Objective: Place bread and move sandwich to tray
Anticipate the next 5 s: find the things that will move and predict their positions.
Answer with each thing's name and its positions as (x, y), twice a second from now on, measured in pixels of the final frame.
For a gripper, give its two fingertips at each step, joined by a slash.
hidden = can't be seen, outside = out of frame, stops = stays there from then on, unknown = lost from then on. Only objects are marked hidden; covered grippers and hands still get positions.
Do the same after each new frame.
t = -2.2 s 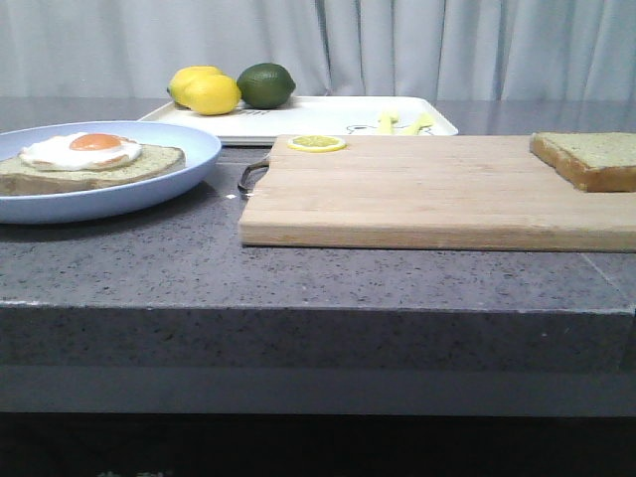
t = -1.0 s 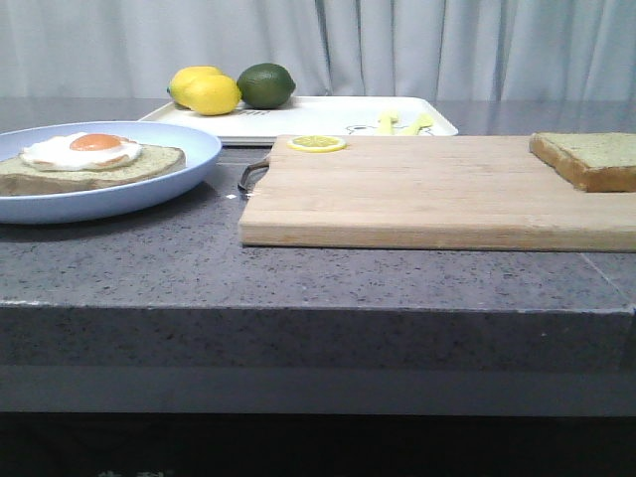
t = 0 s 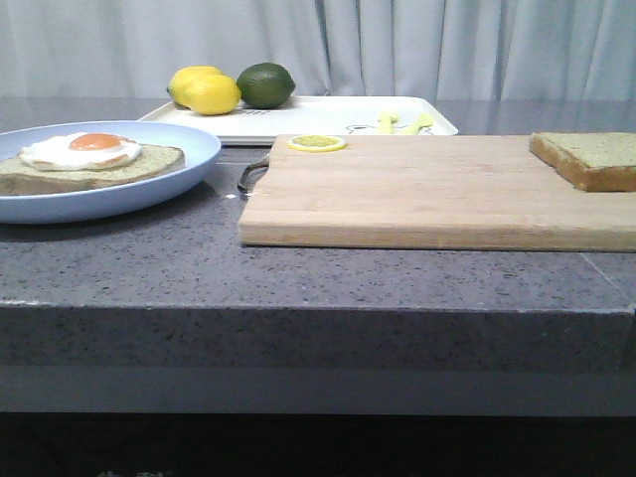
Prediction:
plain bread slice: (606, 159) (606, 159) (606, 159) (606, 159) (606, 159) (606, 159) (606, 159) (607, 157) (604, 146) (598, 134) hidden

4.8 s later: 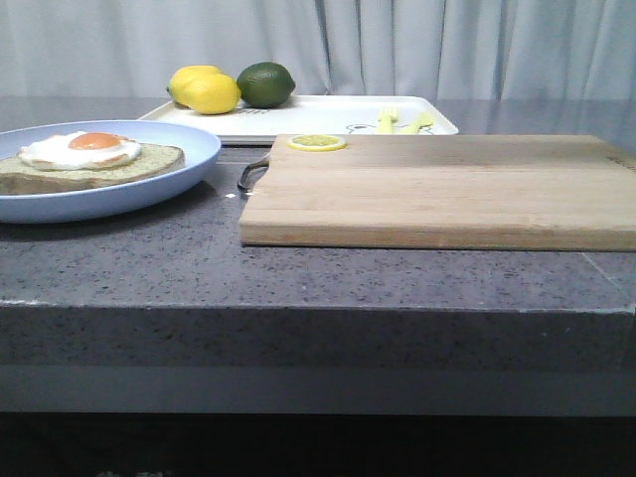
plain bread slice: hidden (124, 8) (99, 60) (78, 117) (76, 123) stops
right gripper: outside outside outside (128, 57)/(161, 110) (126, 3)/(177, 74) outside outside outside outside outside outside

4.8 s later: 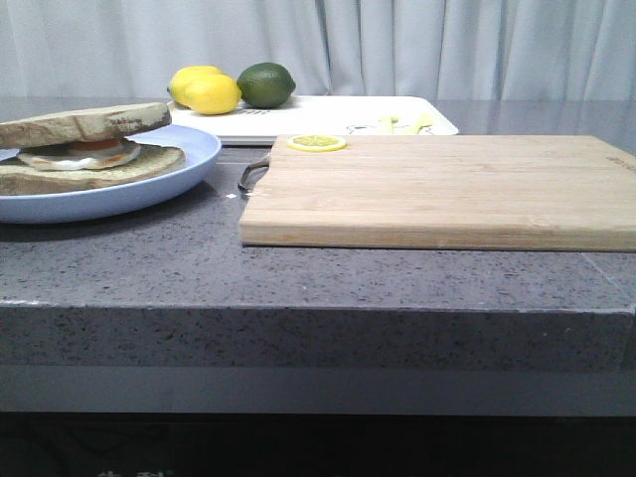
plain bread slice: (78, 124) (78, 124) (86, 126) (95, 129) (120, 76) hidden hidden (267, 19) (264, 36) (261, 44) (272, 64)
light blue plate: (84, 172) (84, 172) (91, 176) (98, 180) (120, 126) (146, 39) (206, 23) (269, 52) (265, 70) (262, 78) (269, 97)
bread slice with fried egg: (84, 165) (84, 165) (91, 169) (98, 172) (119, 115) hidden hidden (269, 46) (264, 64) (261, 72) (268, 90)
left gripper: outside outside outside outside outside (48, 1)/(42, 18) (108, 23)/(102, 38) (186, 55)/(179, 68) (187, 72)/(176, 80) (184, 75)/(173, 83) (185, 73)/(171, 83)

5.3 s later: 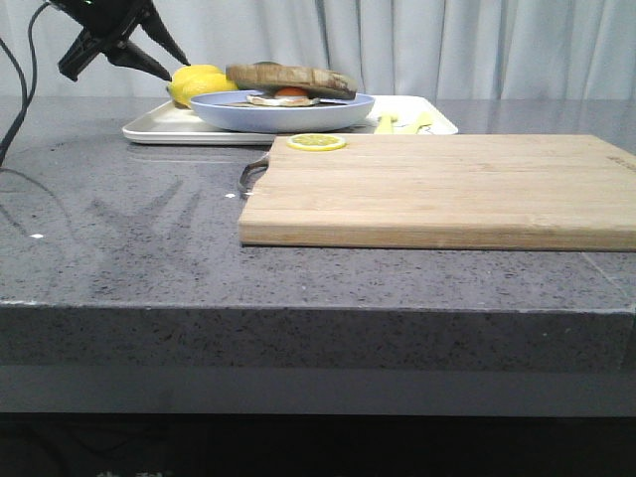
left gripper: (190, 66)/(172, 80) (186, 56)/(149, 88) outside outside outside outside outside outside outside outside outside

